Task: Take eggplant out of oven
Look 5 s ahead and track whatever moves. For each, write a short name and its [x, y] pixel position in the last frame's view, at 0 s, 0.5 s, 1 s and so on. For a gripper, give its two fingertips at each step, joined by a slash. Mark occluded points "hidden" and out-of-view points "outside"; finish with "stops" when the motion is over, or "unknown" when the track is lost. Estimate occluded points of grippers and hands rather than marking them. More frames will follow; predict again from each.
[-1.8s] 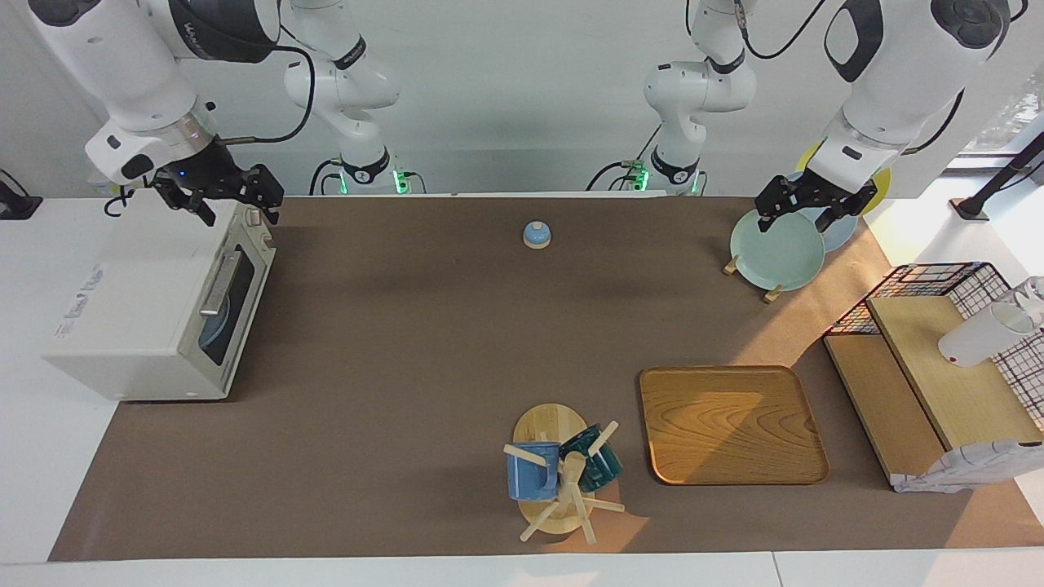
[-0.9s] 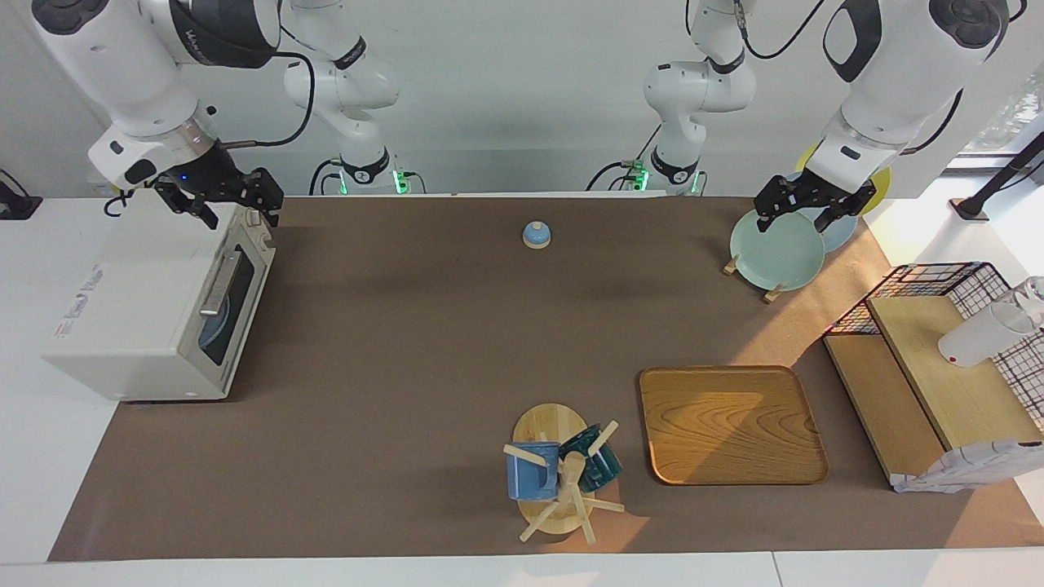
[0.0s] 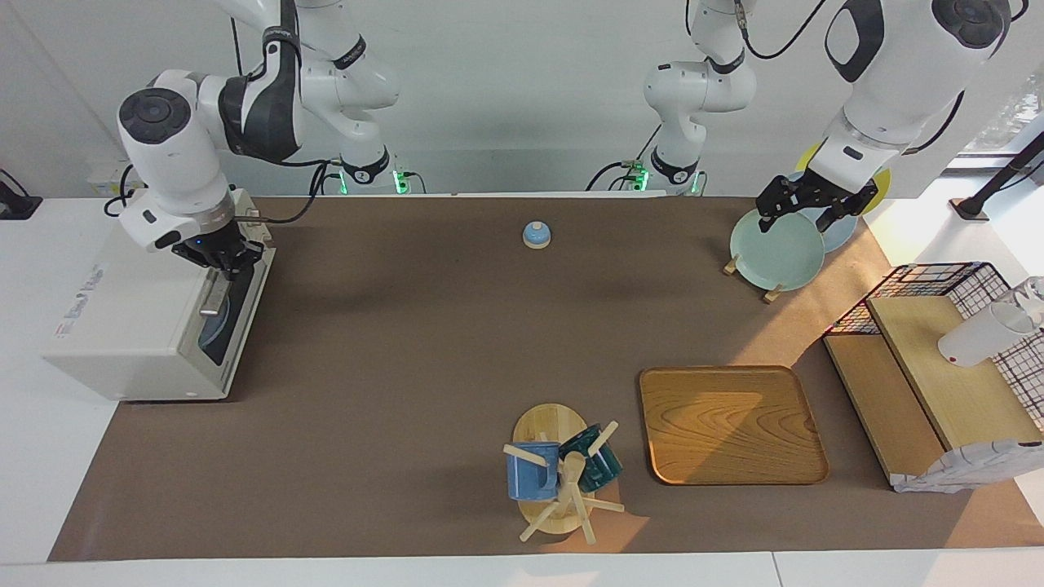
toaster oven door: [232, 308] [232, 308] [247, 314] [263, 320] [273, 323] [282, 328] stops
light blue plate: [209, 315] [209, 315] [209, 315] [210, 315] [218, 317] [227, 319] [230, 320] [230, 320] [230, 320] [243, 321] [335, 307]
dark purple eggplant: hidden hidden hidden [207, 312] [216, 313] [224, 314] [228, 315] [228, 315] [228, 315] [245, 315] [330, 305]
robot's left gripper: [767, 228]/[820, 226] [766, 228]/[819, 226] [767, 228]/[821, 226] [768, 229]/[822, 227] [770, 232]/[824, 230] [770, 233]/[824, 231] [770, 234]/[824, 232] [771, 235]/[824, 233] [770, 238]/[824, 236] [768, 244]/[821, 243] [763, 249]/[816, 247]
robot's right gripper: [231, 277]/[231, 277] [226, 277]/[227, 277] [251, 284]/[252, 284] [310, 312]/[311, 312] [320, 322]/[320, 322] [333, 331]/[334, 331] [368, 319]/[369, 319] [289, 300]/[317, 301] [263, 305]/[295, 305] [278, 311]/[279, 310] [379, 293]/[380, 293]

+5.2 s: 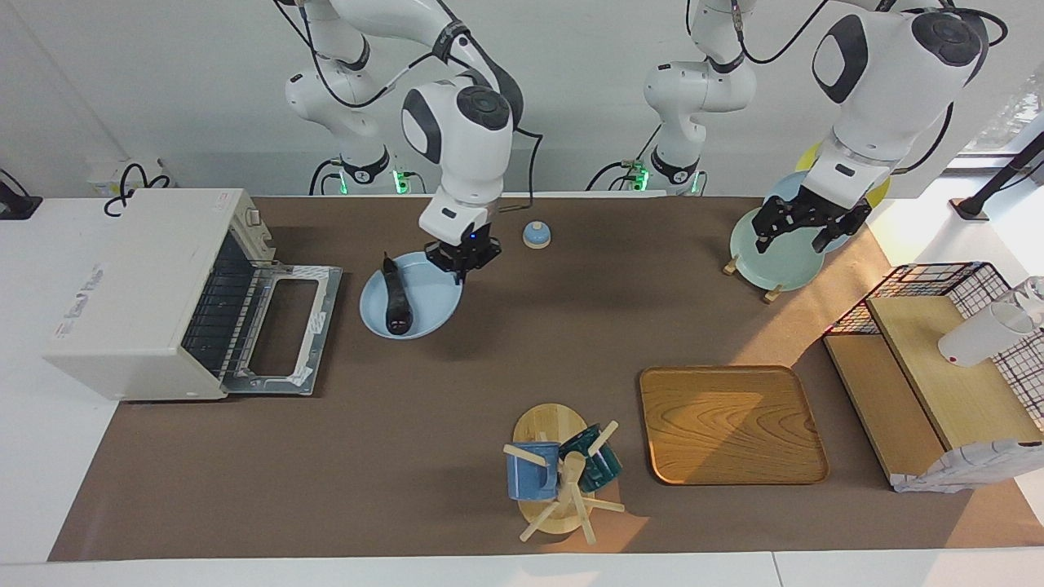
toaster oven door: [285, 329] [285, 329] [285, 329] [285, 329] [285, 329] [285, 329] [280, 325] [238, 312] stops
light blue plate: [409, 295] [531, 323] [540, 331] stops
dark purple eggplant: [396, 297] [517, 325] [538, 331] [549, 334] [548, 334] [545, 334] [545, 334] [545, 334] [545, 336] [588, 353] [687, 388]
robot's left gripper: [764, 249]/[817, 247] [769, 251]/[822, 249] [771, 257]/[823, 254] [762, 267]/[812, 266] [656, 296]/[705, 297] [547, 300]/[592, 303] [527, 313]/[570, 318] [522, 324]/[564, 329] [532, 332]/[554, 334] [560, 343]/[573, 343] [676, 375]/[690, 373]
robot's right gripper: [454, 283]/[456, 283] [575, 313]/[577, 313] [584, 324]/[599, 323] [505, 329]/[507, 329] [356, 337]/[356, 337] [340, 336]/[341, 336] [329, 334]/[329, 334] [244, 294]/[245, 294] [222, 262]/[231, 261] [209, 233]/[256, 228] [203, 234]/[264, 231]

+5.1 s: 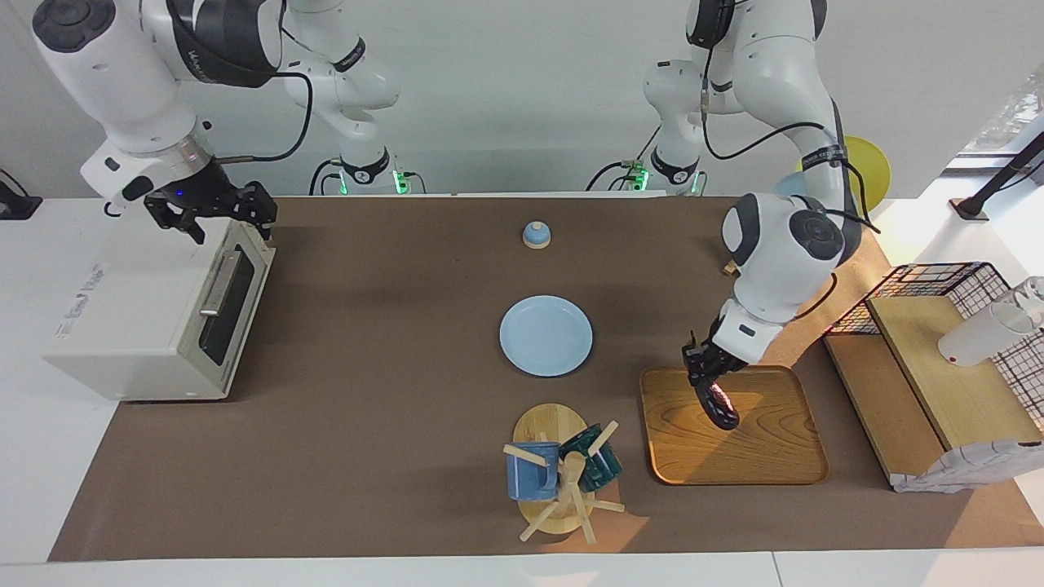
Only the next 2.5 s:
dark purple eggplant: [715, 398] [728, 425] stops
robot's left gripper: [695, 383]/[709, 381] [719, 418]/[732, 417] [717, 416]/[755, 415] [754, 362]/[802, 360] [781, 263]/[833, 258] [764, 211]/[814, 206]
robot's right gripper: [203, 239]/[265, 236] [210, 231]/[271, 229] [210, 226]/[271, 224] stops

